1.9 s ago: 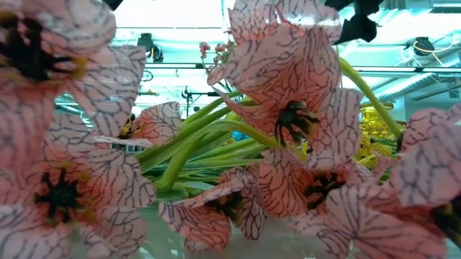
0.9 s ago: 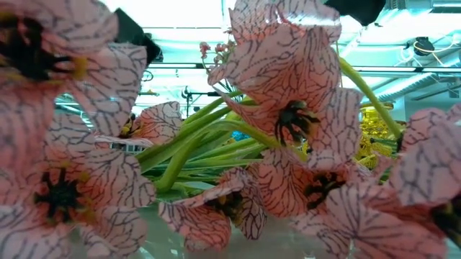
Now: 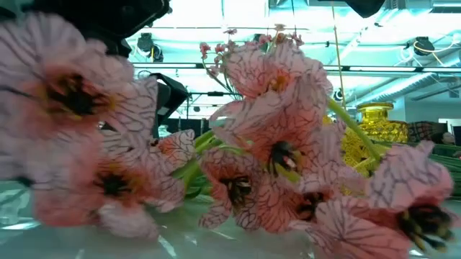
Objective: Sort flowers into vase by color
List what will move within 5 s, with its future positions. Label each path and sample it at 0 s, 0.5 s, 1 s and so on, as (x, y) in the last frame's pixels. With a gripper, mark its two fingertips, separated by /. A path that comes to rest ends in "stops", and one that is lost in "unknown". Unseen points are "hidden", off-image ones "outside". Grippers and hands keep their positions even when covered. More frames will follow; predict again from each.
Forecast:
pink flower bouquet: (220, 157) (249, 165) (212, 126) (147, 6) (123, 16) (166, 12) (190, 16) (198, 19) (206, 22) (211, 23) (236, 27)
robot's left gripper: (155, 203)/(83, 222) (149, 213)/(141, 216) (166, 126)/(161, 127) outside outside outside outside outside outside outside outside

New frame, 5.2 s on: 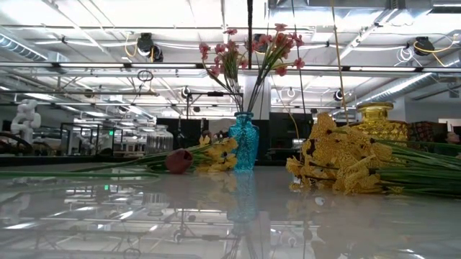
pink flower bouquet: (250, 30) (245, 37) (236, 40) (232, 41) (232, 42) (231, 42) (229, 44) (222, 45) (217, 46) stops
robot's left gripper: outside (150, 10)/(149, 3) (157, 29)/(158, 29) stops
robot's right gripper: outside outside (228, 19)/(229, 19) (229, 32)/(229, 32) (230, 33)/(230, 33) (229, 31)/(229, 31) (230, 37)/(231, 37) (225, 53)/(225, 53) (226, 67)/(228, 68) (226, 70)/(231, 73) (227, 59)/(234, 67)

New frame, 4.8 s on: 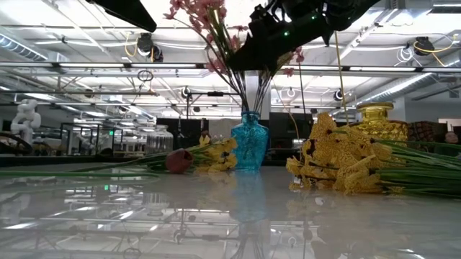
pink flower bouquet: (216, 45) (214, 43) (214, 42) (216, 42) (222, 42) (223, 42) (228, 42) (230, 43) (230, 43) (226, 43) (224, 43)
robot's left gripper: (156, 30)/(155, 29) (156, 30)/(156, 28) (166, 19)/(168, 15) (182, 7)/(189, 3) (197, 8)/(205, 3) (203, 10)/(211, 6) (204, 2)/outside outside (202, 5)/(209, 3) (209, 16)/(217, 16) (211, 20)/(219, 20)
robot's right gripper: (228, 63)/(234, 68) (227, 59)/(235, 68) (245, 39)/(251, 50) (253, 35)/(254, 42) (230, 41)/(233, 45) (232, 40)/(232, 40) (242, 31)/(242, 31) (251, 51)/(251, 51) (253, 57)/(254, 57) (254, 64)/(260, 67) (254, 50)/(259, 49)

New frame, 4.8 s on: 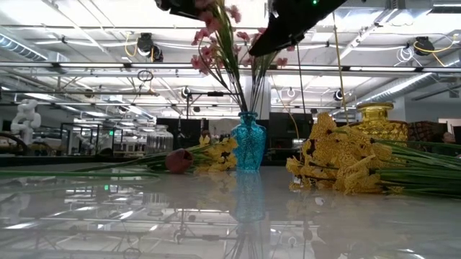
pink flower bouquet: (224, 43) (225, 44) (226, 45) (232, 45) (234, 47) (236, 50) stops
robot's left gripper: (210, 19)/(218, 19) (211, 21)/(219, 20) (211, 21)/(219, 21) (210, 21)/(218, 21) (200, 25)/(208, 25) (195, 29)/(202, 28) (191, 29)/(198, 28) (178, 43)/(183, 34) (158, 60)/(157, 50) (128, 82)/(123, 83) (118, 77)/(109, 75)
robot's right gripper: (251, 54)/(255, 55) (241, 56)/(247, 55) (233, 54)/(237, 54) (239, 52)/(239, 52) (242, 66)/(242, 66) (241, 67)/(246, 69) (262, 41)/(271, 53) (316, 37)/(321, 53) (321, 64)/(327, 74) (316, 74)/(321, 79) (323, 82)/(329, 84)

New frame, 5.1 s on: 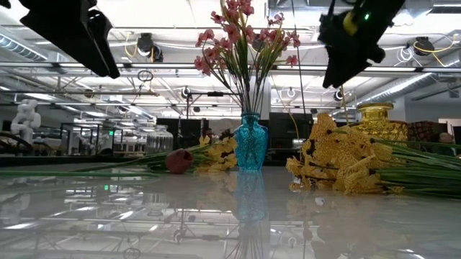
yellow flower bouquet: (197, 156) (197, 156) (197, 156) (197, 156) (198, 156) (200, 156) (208, 147) hidden hidden hidden hidden
robot's left gripper: (118, 78)/(107, 76) (122, 78)/(109, 78) (141, 76)/(138, 81) (159, 124)/(163, 127) (161, 142)/(166, 145) (172, 156)/(178, 160) (182, 147)/(183, 148) (158, 46)/(157, 44) outside outside outside
robot's right gripper: (326, 87)/(335, 87) (342, 115)/(352, 112) (339, 118)/(349, 115) (335, 116)/(344, 113) (334, 116)/(344, 113) (333, 116)/(343, 113) (332, 115)/(342, 112) (330, 101)/(340, 100) (311, 30)/(318, 39) outside outside

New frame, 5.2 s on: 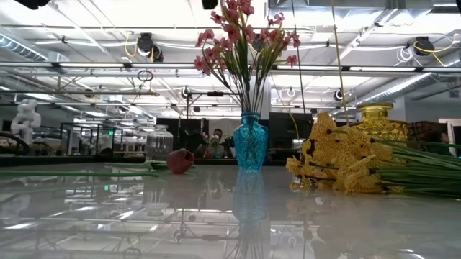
yellow flower bouquet: hidden hidden hidden (172, 13) (175, 13) (177, 14) (178, 13) hidden hidden hidden (134, 39)
robot's left gripper: outside outside outside outside outside outside outside outside outside (142, 23)/(142, 23) (138, 45)/(139, 45)
robot's right gripper: outside outside outside outside outside outside outside outside/(187, 2) (191, 2)/(199, 11) outside/(228, 8) outside/(227, 8)

